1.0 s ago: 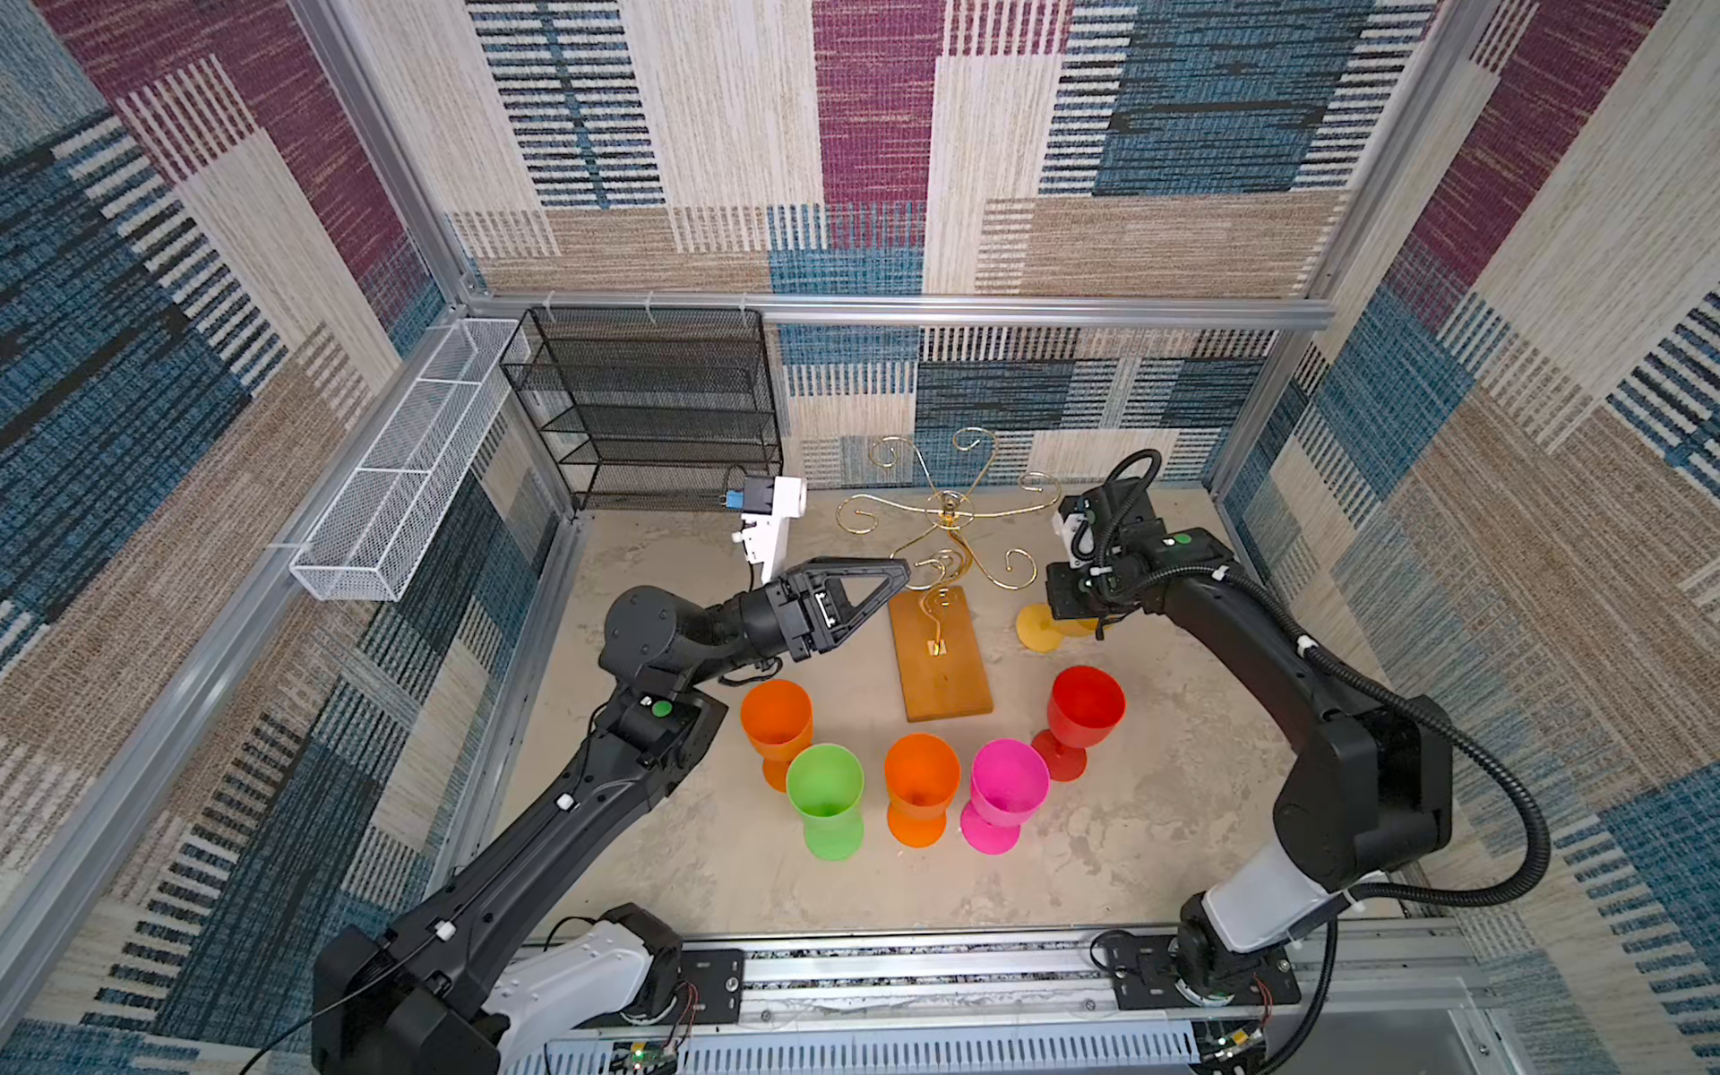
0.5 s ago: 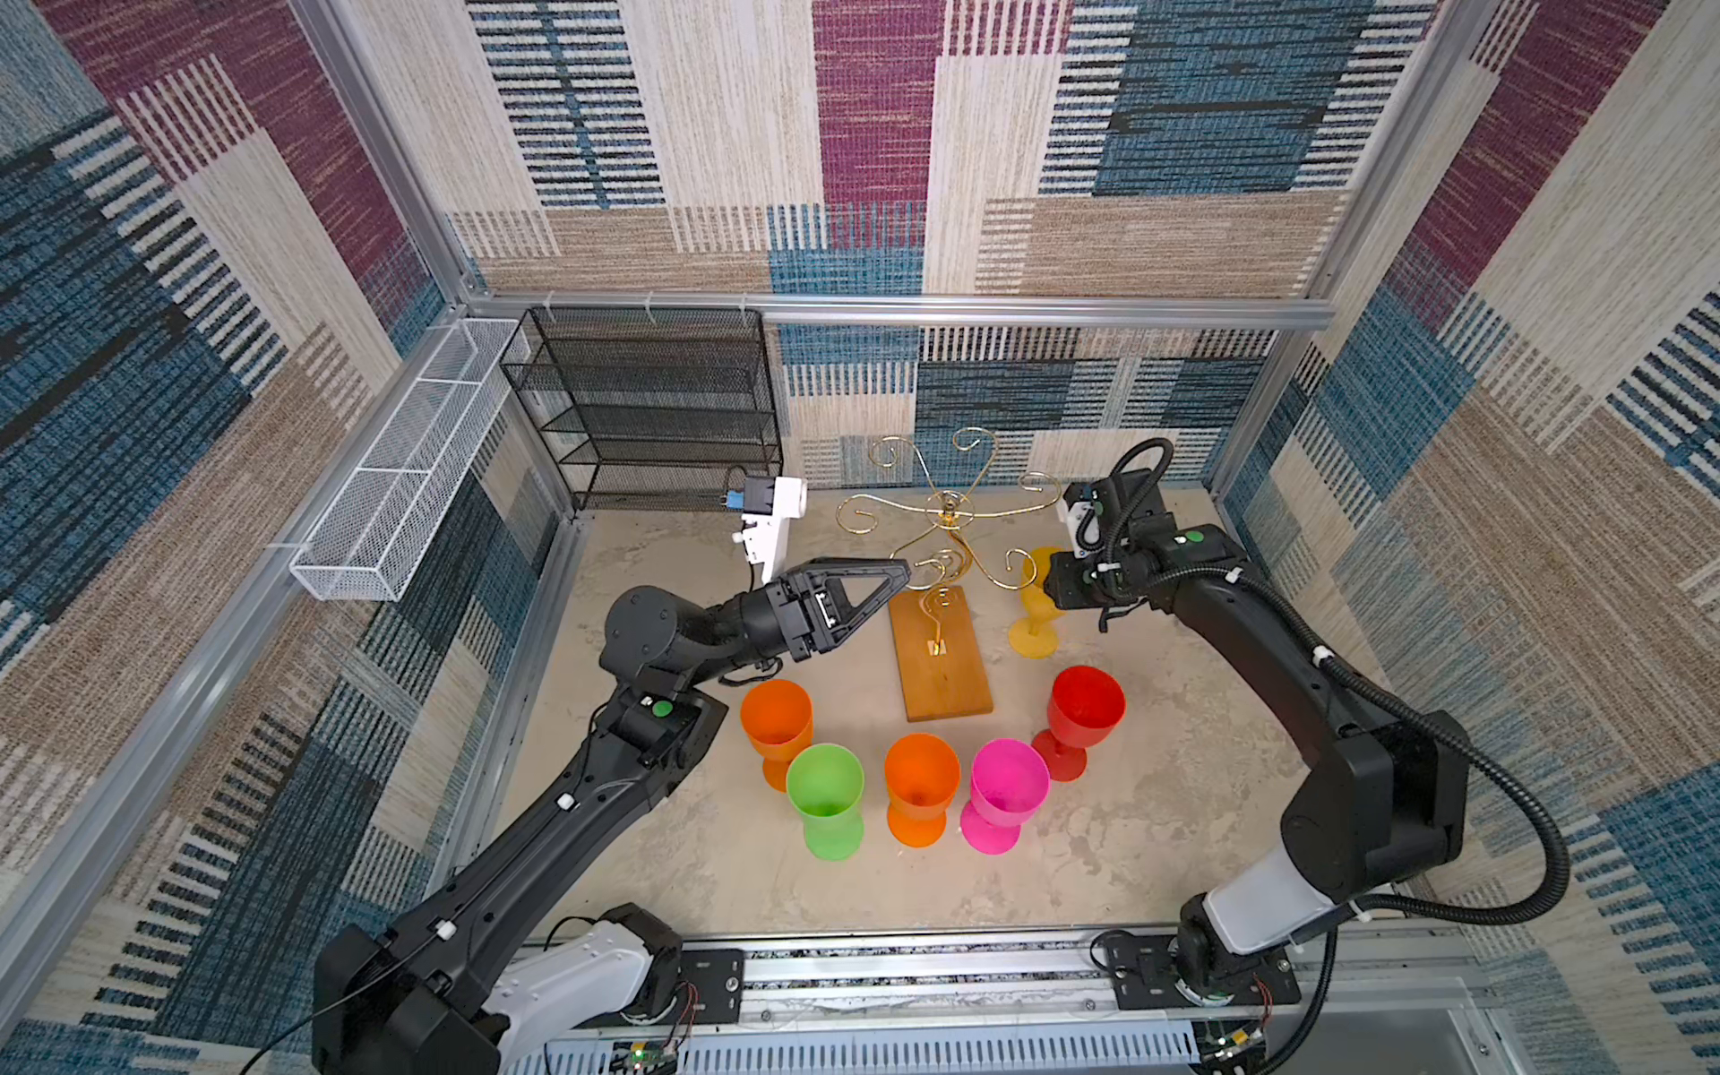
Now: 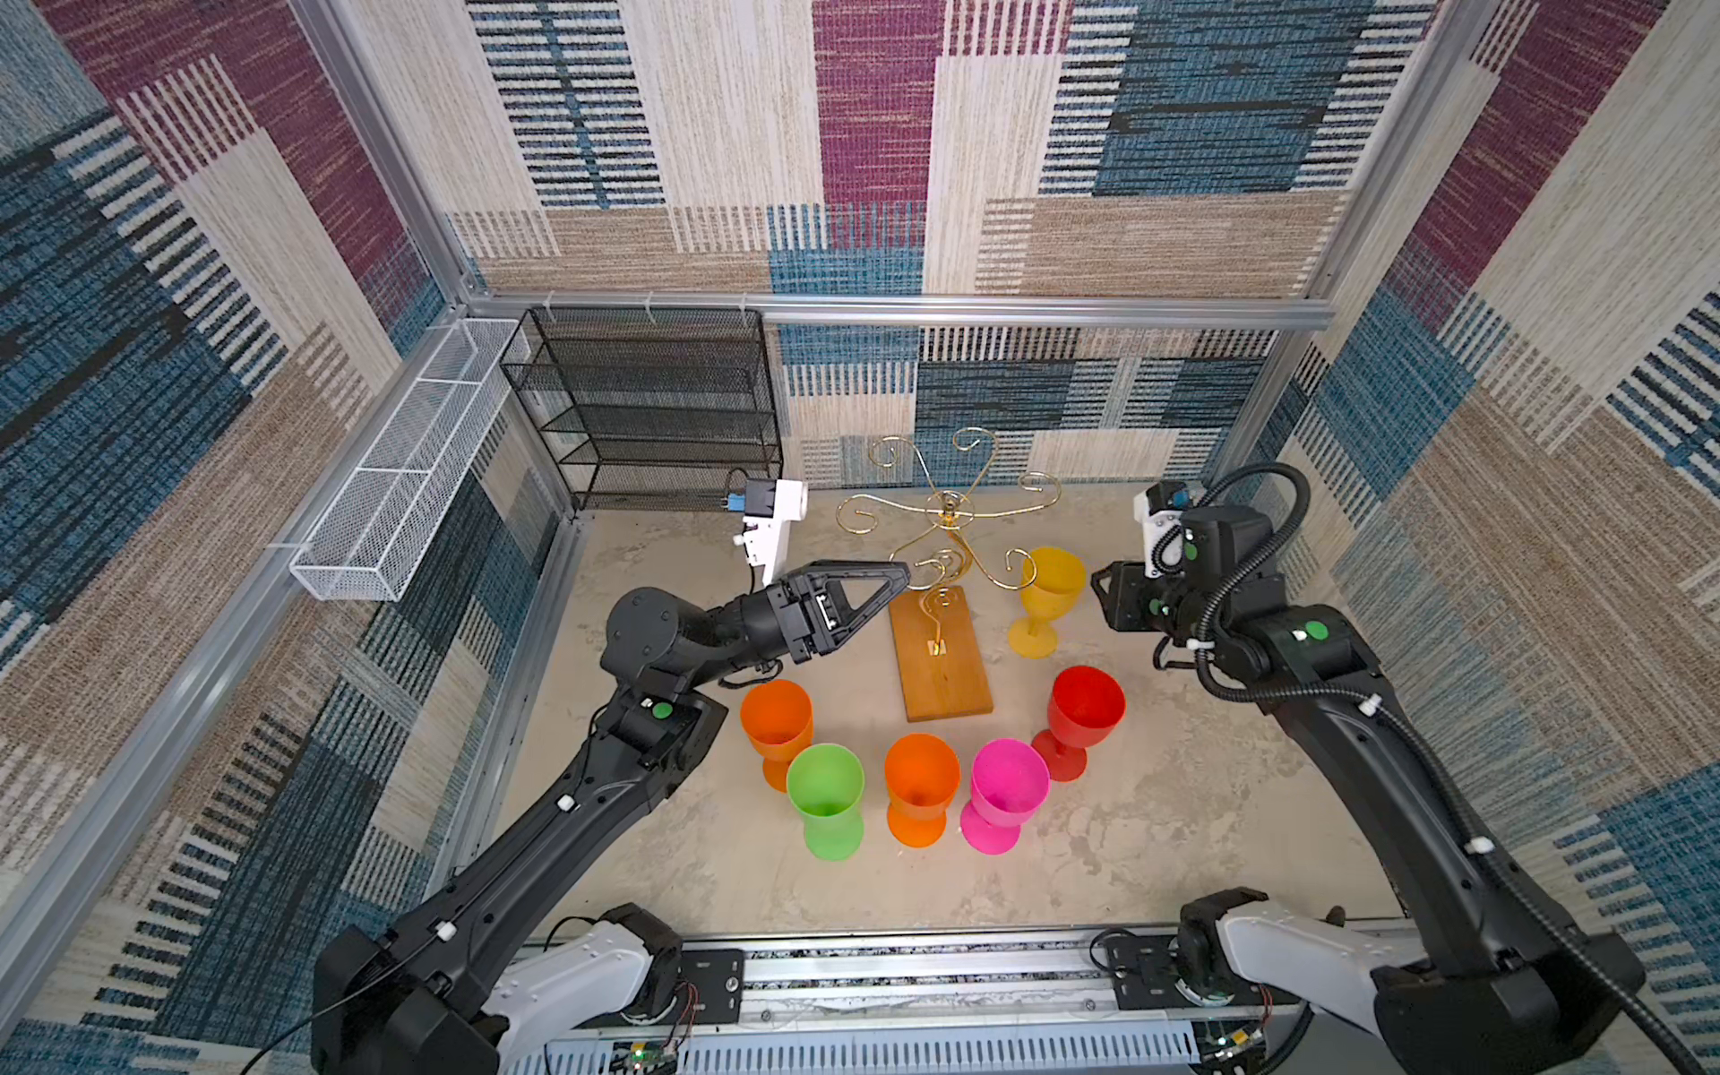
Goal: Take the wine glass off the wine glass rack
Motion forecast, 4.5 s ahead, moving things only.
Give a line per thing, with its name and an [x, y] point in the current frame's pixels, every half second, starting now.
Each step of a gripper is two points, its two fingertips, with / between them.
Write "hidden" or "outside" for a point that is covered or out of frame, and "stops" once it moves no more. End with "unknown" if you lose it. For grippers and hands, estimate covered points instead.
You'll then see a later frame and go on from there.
robot's left gripper: [907, 570]/[905, 576] [818, 549]/[841, 561] [688, 598]/[726, 602] [652, 651]/[685, 650] [654, 656]/[687, 653] [657, 648]/[692, 646] [658, 648]/[692, 646] [642, 649]/[707, 644] stops
robot's right gripper: [1095, 580]/[1123, 580] [1159, 615]/[1202, 627] [1155, 593]/[1199, 607] [1160, 602]/[1203, 615] [1162, 610]/[1206, 622] [1142, 618]/[1183, 625] [1128, 616]/[1172, 620] [1115, 623]/[1184, 628] stops

